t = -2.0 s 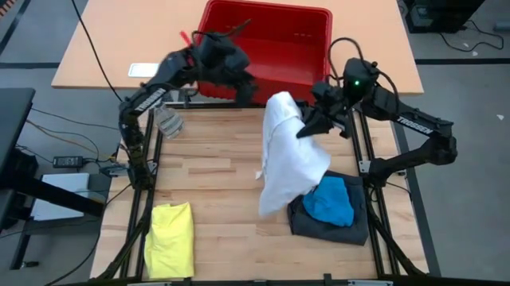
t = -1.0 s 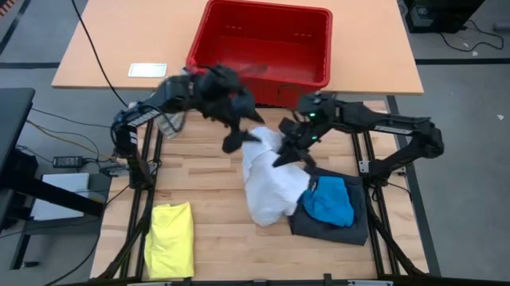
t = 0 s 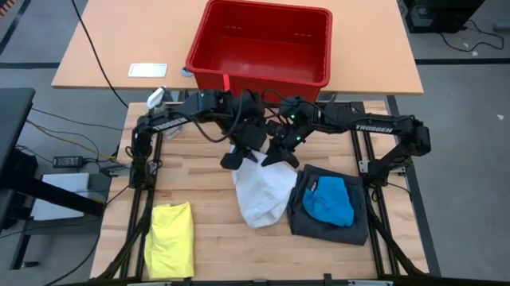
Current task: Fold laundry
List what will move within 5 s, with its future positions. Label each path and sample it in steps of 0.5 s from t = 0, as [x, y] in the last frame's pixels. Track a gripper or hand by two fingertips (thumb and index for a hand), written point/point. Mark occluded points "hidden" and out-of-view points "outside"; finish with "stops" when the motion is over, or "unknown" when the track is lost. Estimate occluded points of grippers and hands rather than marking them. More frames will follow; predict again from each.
white shirt: [262, 184] [261, 180] [257, 176] [252, 173] [255, 149] [256, 142] [256, 162] [255, 178] [252, 172] stops
robot's left gripper: [259, 157]/[256, 162] [256, 149]/[256, 150] [248, 137]/[248, 139] [247, 134]/[247, 136] [245, 113]/[246, 114] [246, 98]/[246, 100] [251, 181]/[252, 182] [253, 159]/[254, 160] [242, 146]/[245, 149] [241, 131]/[247, 137] [244, 154]/[247, 161]
robot's right gripper: [262, 164]/[261, 163] [260, 153]/[259, 150] [266, 137]/[269, 130] [257, 160]/[261, 150] [263, 124]/[263, 123] [271, 99]/[271, 98] [275, 188]/[275, 187] [274, 167]/[274, 166] [275, 157]/[281, 151] [264, 163]/[270, 157] [261, 164]/[267, 160]

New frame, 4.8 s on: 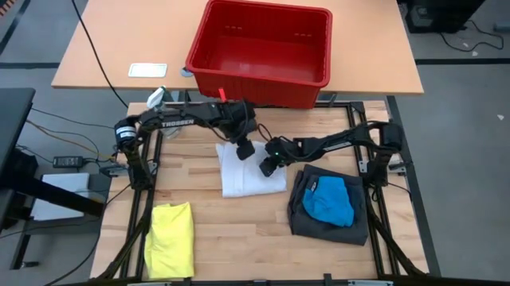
white shirt: [252, 169] [245, 171] [240, 173] [236, 176] [232, 178] [233, 178] [235, 176] [242, 174] [249, 178] [243, 202] [233, 239]
robot's left gripper: [248, 143]/[251, 150] [229, 165]/[233, 171] [219, 172]/[222, 178] [220, 169]/[224, 173] [198, 168]/[207, 172] [203, 169]/[215, 171] [215, 168]/[218, 169] [229, 167]/[229, 167] [232, 170]/[232, 170] [222, 197]/[222, 197] [215, 224]/[215, 224]
robot's right gripper: [262, 164]/[269, 159] [258, 159]/[265, 156] [254, 164]/[260, 161] [257, 172]/[263, 169] [259, 167]/[270, 161] [250, 167]/[262, 163] [245, 169]/[250, 167] [247, 169]/[247, 168] [257, 168]/[257, 168] [258, 176]/[263, 172] [257, 165]/[262, 160]

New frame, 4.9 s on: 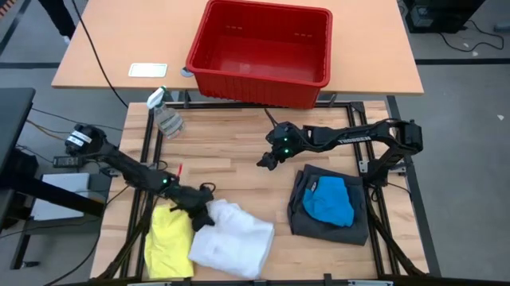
white shirt: [232, 239] [236, 239] [240, 237] [239, 234] [239, 234] [241, 244] [240, 215] [246, 227] [249, 232] stops
robot's left gripper: [214, 223]/[214, 224] [214, 227]/[216, 230] [228, 207]/[230, 208] [232, 168]/[234, 169] [232, 181]/[236, 183] [225, 215]/[229, 215] [236, 176]/[240, 177] [224, 205]/[230, 206] [222, 228]/[227, 230] [219, 220]/[225, 221] [223, 233]/[230, 233]
robot's right gripper: [257, 165]/[262, 160] [257, 171]/[262, 165] [259, 175]/[261, 169] [258, 155]/[260, 146] [264, 121]/[269, 116] [263, 132]/[266, 126] [263, 133]/[266, 127] [264, 131]/[267, 126] [264, 141]/[267, 135] [270, 154]/[274, 147] [271, 155]/[274, 147]

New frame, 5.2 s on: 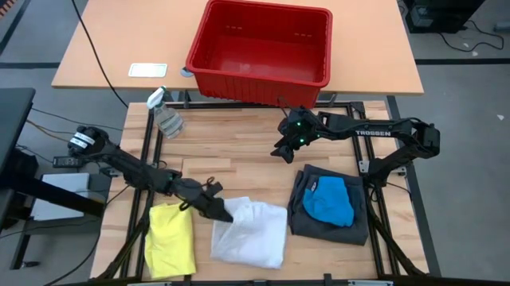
red plastic bin: [261, 52] [261, 52] [261, 52] [261, 52] [261, 52] [262, 68] [263, 77] stops
robot's left gripper: [229, 222]/[234, 222] [202, 226]/[214, 229] [221, 197]/[228, 200] [224, 85]/[232, 88] [226, 57]/[233, 60] [233, 97]/[240, 102] [243, 109]/[249, 116] [239, 80]/[247, 90] [237, 96]/[242, 106] [219, 137]/[225, 145] [221, 194]/[232, 200]
robot's right gripper: [271, 154]/[274, 147] [274, 155]/[278, 148] [270, 148]/[272, 140] [267, 110]/[271, 101] [278, 75]/[286, 72] [286, 99]/[293, 99] [286, 90]/[291, 89] [278, 100]/[277, 96] [278, 116]/[278, 113] [269, 141]/[269, 136] [278, 184]/[272, 176]

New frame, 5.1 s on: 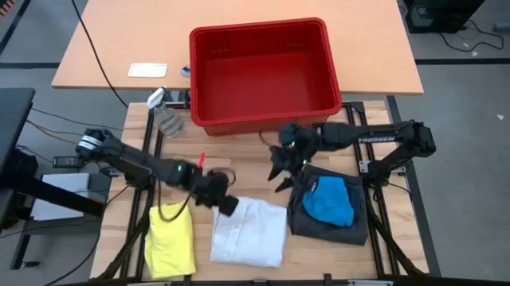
white shirt: [249, 232] [249, 232] [256, 234] [266, 228] [262, 207] [258, 116] [252, 107] [245, 98] [240, 91] stops
hand on the left: outside outside outside outside outside outside outside outside [218, 265]/[195, 257] [218, 275]/[199, 270] outside
robot's left gripper: [223, 205]/[233, 210] [220, 219]/[232, 224] [236, 220]/[249, 228] [261, 224]/[262, 225] [257, 196]/[258, 196] [251, 114]/[252, 114] [242, 71]/[243, 71] [234, 90]/[236, 90] [222, 83]/[232, 84] [218, 70]/[233, 75] [230, 104]/[245, 112]
robot's right gripper: [276, 191]/[269, 181] [277, 205]/[276, 191] [270, 222]/[270, 209] [272, 224]/[272, 221] [266, 197]/[265, 196] [255, 114]/[255, 112] [256, 63]/[257, 62] [265, 79]/[271, 75] [266, 79]/[275, 72] [280, 106]/[285, 98] [303, 157]/[309, 147]

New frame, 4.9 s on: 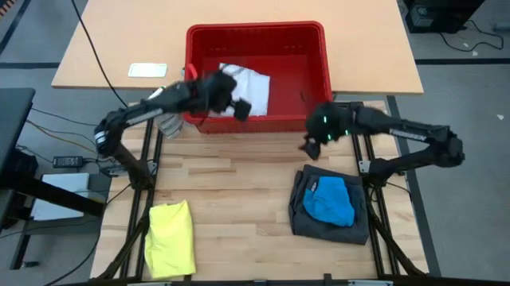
folded dark grey garment: [328, 206] [328, 206] [309, 202] [290, 199] [285, 197] [284, 197] [285, 198] [287, 197] [284, 183] [274, 149] [241, 79]
small blue cloth: [328, 202] [328, 202] [308, 200] [288, 198] [283, 197] [282, 196] [282, 197] [284, 196] [283, 179] [275, 137] [241, 70]
robot's left gripper: [231, 94]/[246, 102] [230, 142]/[244, 152] [245, 168]/[258, 180] [237, 182]/[252, 190] [254, 186]/[269, 191] [258, 183]/[273, 187] [259, 189]/[272, 196] [275, 195]/[281, 198] [279, 181]/[282, 183] [267, 135]/[269, 136] [233, 68]/[235, 68]
robot's right gripper: [297, 147]/[302, 137] [318, 187]/[322, 177] [317, 211]/[318, 199] [282, 198]/[286, 188] [284, 182]/[290, 171] [308, 186]/[318, 175] [301, 192]/[311, 187] [292, 193]/[298, 190] [293, 185]/[294, 185] [280, 137]/[280, 137] [249, 67]/[250, 68]

